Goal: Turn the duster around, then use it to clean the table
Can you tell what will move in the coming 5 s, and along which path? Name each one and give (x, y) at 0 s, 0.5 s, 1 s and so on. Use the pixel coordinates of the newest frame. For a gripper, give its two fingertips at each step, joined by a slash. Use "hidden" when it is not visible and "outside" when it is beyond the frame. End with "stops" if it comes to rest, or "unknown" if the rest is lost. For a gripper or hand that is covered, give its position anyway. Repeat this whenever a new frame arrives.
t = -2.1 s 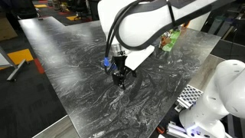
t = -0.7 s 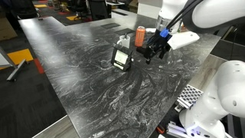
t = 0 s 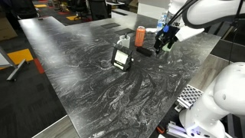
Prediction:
black rectangular duster: (144, 51) (144, 51) (144, 51) (144, 51) (144, 51) (144, 51) (147, 52) (157, 53) (165, 43) (168, 33) (167, 37)
gripper: (168, 47)/(157, 52) (165, 46)/(156, 52) (163, 44)/(155, 50) (159, 49)/(153, 55) (154, 52)/(149, 57) (152, 53)/(147, 57) (154, 53)/(151, 57) (166, 54)/(163, 58) (181, 40)/(177, 47) (179, 26)/(178, 34) (177, 31)/(178, 37)

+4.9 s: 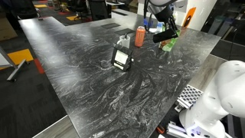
black rectangular duster: (165, 36) (173, 39) (170, 44) (168, 46) (165, 54) (156, 62) (152, 62) stops
gripper: (175, 30)/(176, 36) (182, 29)/(185, 34) (176, 34)/(179, 37) (172, 36)/(175, 39) (171, 36)/(175, 38) (167, 33)/(173, 37) (165, 30)/(170, 36) (166, 25)/(169, 33) (162, 25)/(160, 35) (166, 34)/(159, 42) (168, 38)/(159, 45)

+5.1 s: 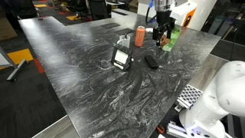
black rectangular duster: (152, 62) (152, 62) (152, 62) (152, 62) (152, 62) (152, 62) (152, 62) (151, 62) (149, 56) (145, 55) (142, 53)
gripper: (168, 38)/(159, 45) (162, 36)/(152, 42) (154, 39)/(142, 40) (154, 48)/(142, 47) (158, 54)/(146, 54) (159, 57)/(148, 58) (158, 60)/(147, 62) (153, 61)/(147, 62) (152, 56)/(146, 56) (149, 53)/(143, 54) (145, 53)/(139, 54)

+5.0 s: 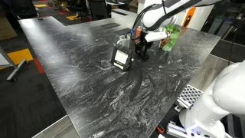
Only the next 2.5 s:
black rectangular duster: (142, 53) (143, 54) (149, 53) (154, 53) (149, 53) (143, 53)
gripper: (145, 53)/(139, 54) (145, 53)/(140, 55) (151, 52)/(146, 53) (158, 52)/(153, 53) (151, 53)/(146, 54) (144, 53)/(139, 55)

